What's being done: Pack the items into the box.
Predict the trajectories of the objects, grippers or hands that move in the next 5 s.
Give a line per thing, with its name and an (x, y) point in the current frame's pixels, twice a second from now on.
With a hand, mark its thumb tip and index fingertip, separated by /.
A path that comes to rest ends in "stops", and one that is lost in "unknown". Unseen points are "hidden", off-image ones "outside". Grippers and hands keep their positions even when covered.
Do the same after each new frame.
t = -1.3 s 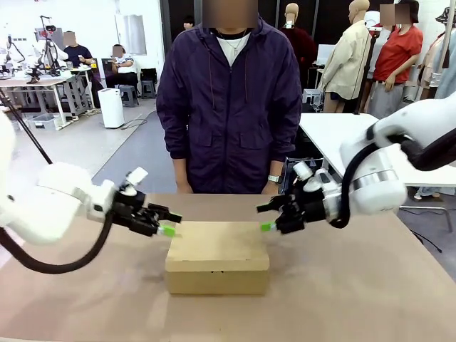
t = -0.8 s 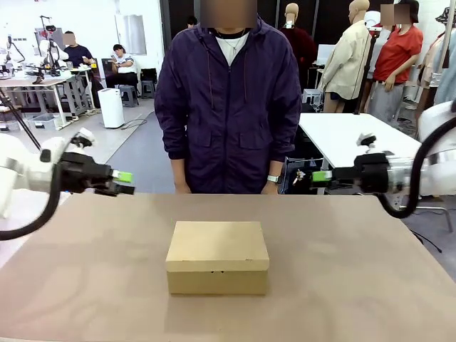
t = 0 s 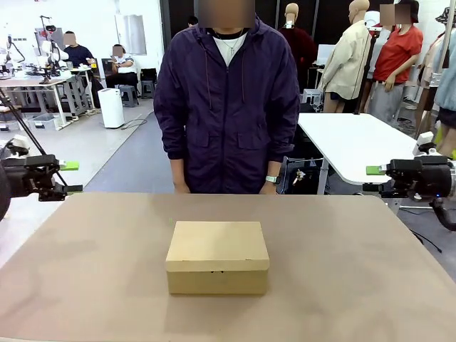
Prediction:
hand on the left: (190, 202)/(186, 210) (190, 202)/(186, 210) (202, 182)/(200, 190) (198, 209)/(195, 218) (190, 249)/(185, 259) (187, 254)/(184, 263) (189, 251)/(187, 259) (194, 253)/(190, 261) (193, 257)/(189, 264) (190, 262)/(186, 270) (190, 242)/(187, 249)
hand on the right: (258, 202)/(262, 211) (258, 202)/(262, 211) (249, 182)/(252, 190) (246, 210)/(249, 219) (245, 251)/(248, 261) (243, 254)/(244, 266) (242, 254)/(243, 265) (242, 255)/(248, 265) (249, 258)/(252, 267) (255, 265)/(258, 274) (257, 248)/(259, 257)

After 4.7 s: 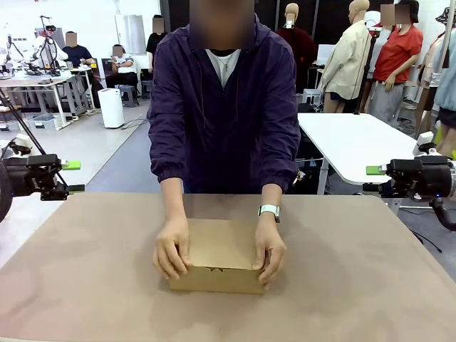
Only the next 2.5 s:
hand on the left: (190, 264)/(185, 272) (190, 227)/(189, 234) (191, 190)/(192, 197) (189, 173)/(191, 179) (183, 186)/(182, 193) (177, 199)/(173, 207)
hand on the right: (256, 268)/(261, 279) (258, 234)/(258, 242) (260, 200)/(256, 205) (261, 183)/(256, 187) (260, 192)/(259, 198) (260, 201)/(263, 209)

